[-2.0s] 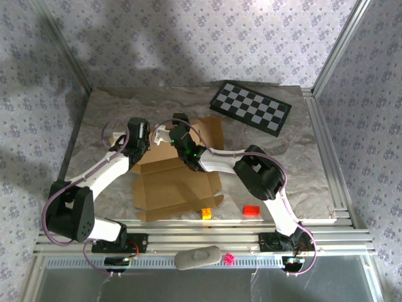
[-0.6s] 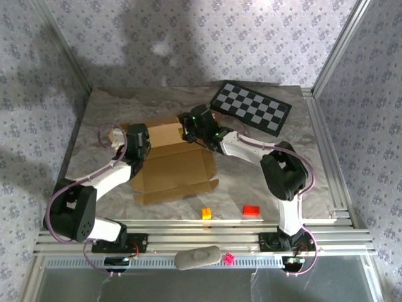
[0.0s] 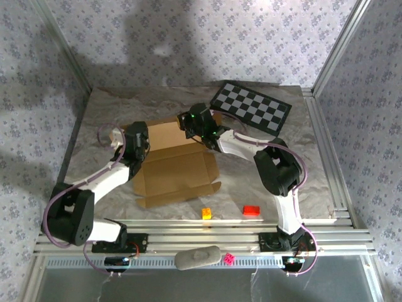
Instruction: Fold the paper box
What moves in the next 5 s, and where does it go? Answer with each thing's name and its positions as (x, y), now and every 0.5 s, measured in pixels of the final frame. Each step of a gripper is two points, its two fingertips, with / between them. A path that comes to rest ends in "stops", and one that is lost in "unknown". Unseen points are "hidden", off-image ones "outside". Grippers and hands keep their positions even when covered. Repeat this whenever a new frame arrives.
brown cardboard box: (170, 158) (185, 148) (189, 153) (191, 147) (191, 143) stops
robot's left gripper: (142, 129)/(141, 124) (99, 129)/(106, 118) (113, 149)/(118, 145) (129, 153)/(134, 151) (120, 146)/(128, 144) (127, 146)/(134, 145) (135, 145)/(144, 145) (145, 145)/(154, 147) (152, 146)/(160, 149) (131, 139)/(141, 142) (115, 140)/(126, 141)
robot's right gripper: (178, 118)/(178, 118) (190, 110)/(191, 110) (196, 114)/(196, 114) (197, 112)/(197, 112) (193, 108)/(193, 108) (193, 109)/(193, 109) (194, 109)/(194, 109) stops

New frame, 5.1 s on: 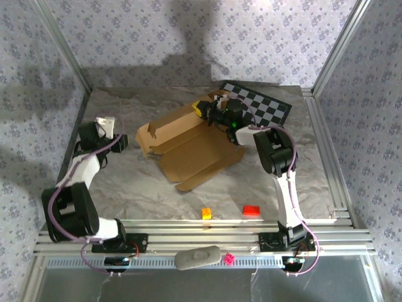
robot's left gripper: (115, 137)/(125, 137) (140, 132)/(148, 135) (150, 137)/(158, 141) (155, 135)/(163, 140) (153, 133)/(163, 137) (153, 130)/(162, 132) (154, 128)/(155, 128) (154, 126)/(155, 126) (153, 126)/(158, 126) (153, 124)/(154, 124) (150, 123)/(156, 123)

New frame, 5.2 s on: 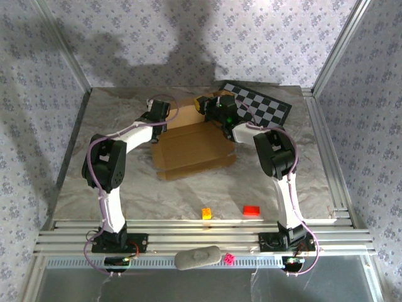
brown cardboard box: (192, 135) (190, 135) (182, 140) (178, 142) (180, 139) (180, 133) (180, 126) (180, 116) (180, 106) (179, 102) (179, 99)
robot's left gripper: (150, 123)/(155, 123) (152, 121)/(153, 120) (142, 122)/(143, 122) (140, 121)/(141, 121) (138, 118)/(139, 118) (137, 109)/(138, 109) (138, 110)/(139, 109) (129, 100)/(130, 99) stops
robot's right gripper: (195, 100)/(195, 101) (195, 100)/(195, 102) (213, 82)/(216, 93) (222, 86)/(228, 94) (211, 87)/(217, 96) (208, 83)/(213, 90) (205, 83)/(205, 83) (230, 77)/(236, 88) (232, 90)/(234, 99) (215, 81)/(218, 89) (213, 79)/(216, 90)

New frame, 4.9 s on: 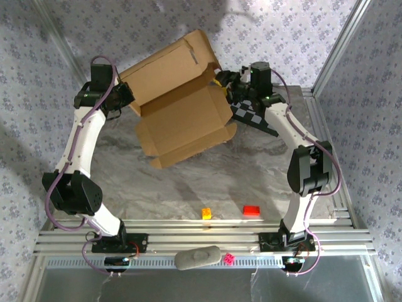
brown cardboard box: (178, 100) (181, 96) (177, 90) (174, 85) (171, 82) (173, 90) (179, 98) (178, 101) (178, 103) (181, 103) (179, 106)
robot's right gripper: (213, 80)/(216, 90) (213, 69)/(215, 82) (210, 66)/(211, 79) (203, 67)/(206, 77) (202, 72)/(205, 77) (202, 76)/(208, 83) (242, 61)/(250, 64) (218, 66)/(232, 57) (218, 56)/(223, 52) (217, 55)/(217, 55) (214, 65)/(214, 65)

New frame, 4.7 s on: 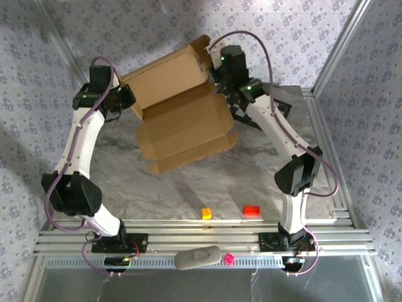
brown cardboard box: (179, 106) (179, 107) (179, 107) (180, 105) (178, 107) (177, 110) stops
robot's right gripper: (216, 60)/(217, 60) (212, 67)/(213, 67) (202, 73)/(202, 73) (194, 70)/(201, 69) (200, 70)/(218, 65) (235, 56)/(241, 57) (216, 66)/(219, 68) (207, 71)/(212, 70) (200, 78)/(208, 74) (197, 78)/(206, 72) (196, 77)/(205, 71)

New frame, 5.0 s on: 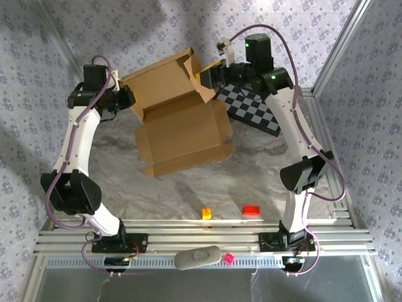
brown cardboard box: (178, 112) (178, 111) (181, 111) (185, 111) (184, 109) (183, 108) (187, 106) (191, 104) stops
robot's right gripper: (196, 77)/(205, 71) (191, 77)/(202, 70) (202, 70)/(204, 69) (207, 66)/(207, 66) (207, 69)/(207, 69) (204, 70)/(214, 68) (208, 65)/(216, 63) (211, 62)/(212, 62) (209, 66)/(214, 65) (208, 64)/(221, 60) (213, 59)/(215, 58)

